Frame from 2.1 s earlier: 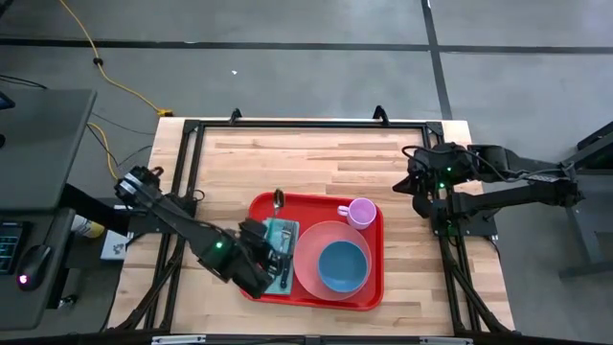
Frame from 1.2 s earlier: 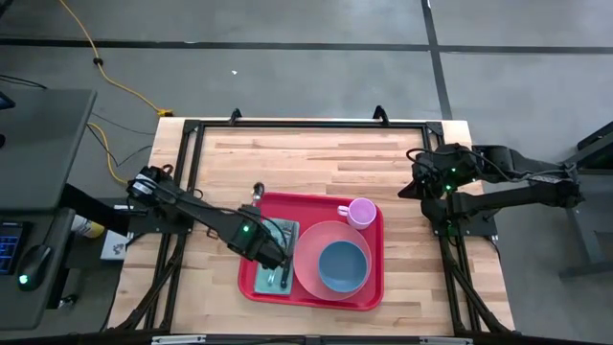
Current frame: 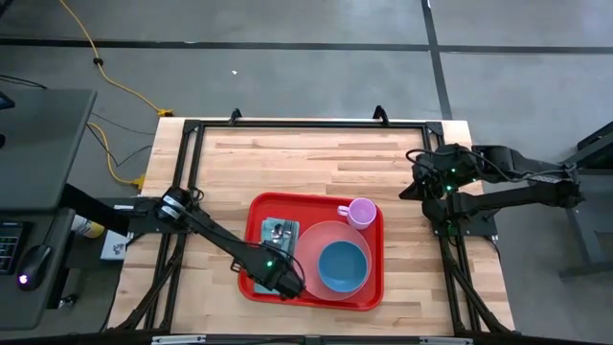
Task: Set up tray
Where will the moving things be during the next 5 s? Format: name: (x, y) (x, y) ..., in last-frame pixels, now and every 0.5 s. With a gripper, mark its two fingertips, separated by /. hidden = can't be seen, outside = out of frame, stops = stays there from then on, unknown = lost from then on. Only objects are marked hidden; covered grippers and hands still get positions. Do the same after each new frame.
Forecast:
robot's left gripper: (262, 274)/(265, 275) (265, 277)/(268, 278) (267, 272)/(271, 273) (264, 268)/(267, 269) (264, 270)/(268, 272) (268, 273)/(271, 275) (264, 271)/(278, 277) (260, 258)/(270, 262) (289, 239)/(290, 239) (302, 222)/(302, 223) (304, 212)/(304, 212)

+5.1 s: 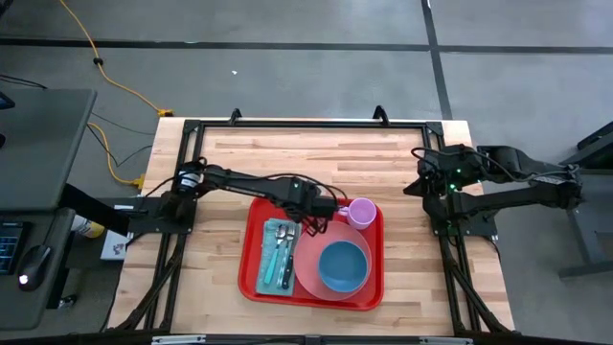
spoon with teal handle: (275, 254) (275, 254) (275, 254) (275, 254) (274, 254) (272, 253) (269, 247) stops
robot's left gripper: (298, 211)/(298, 211) (271, 209)/(271, 209) (274, 224)/(274, 224) (272, 232)/(272, 232) (271, 231)/(271, 231) (267, 229)/(267, 229) (265, 226)/(265, 226) (267, 220)/(267, 220) (268, 218)/(272, 221) (283, 211)/(284, 212) (294, 195)/(295, 196)

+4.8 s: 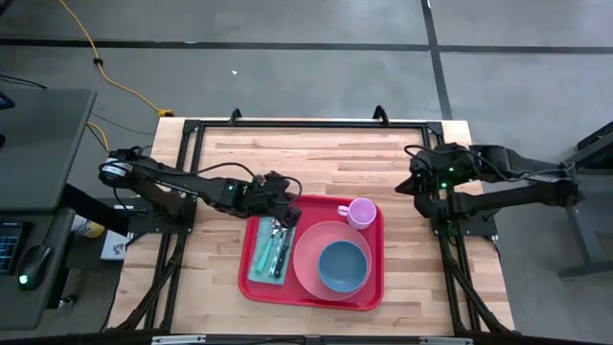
robot's left gripper: (294, 195)/(295, 196) (269, 214)/(269, 214) (262, 248)/(262, 248) (260, 266)/(260, 266) (254, 268)/(254, 268) (254, 266)/(254, 266) stops
robot's right gripper: (394, 190)/(394, 190) (411, 179)/(411, 179) (407, 178)/(407, 178) (406, 182)/(406, 182) stops

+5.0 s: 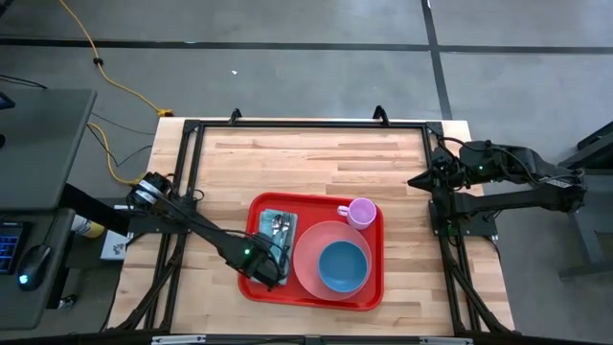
robot's left gripper: (258, 264)/(258, 264) (262, 263)/(262, 263) (270, 247)/(271, 248) (271, 218)/(273, 219) (284, 206)/(285, 207) (325, 189)/(326, 190) (277, 161)/(278, 162) (249, 162)/(249, 164) (245, 170)/(245, 171) (246, 173)/(247, 174) (249, 185)/(249, 186)
robot's right gripper: (406, 184)/(406, 184) (406, 184)/(406, 184) (408, 186)/(408, 186) (446, 172)/(446, 172) (457, 157)/(457, 157) (453, 154)/(453, 154) (439, 151)/(439, 151) (435, 154)/(435, 154) (419, 159)/(419, 159) (405, 170)/(405, 170) (386, 184)/(386, 184)

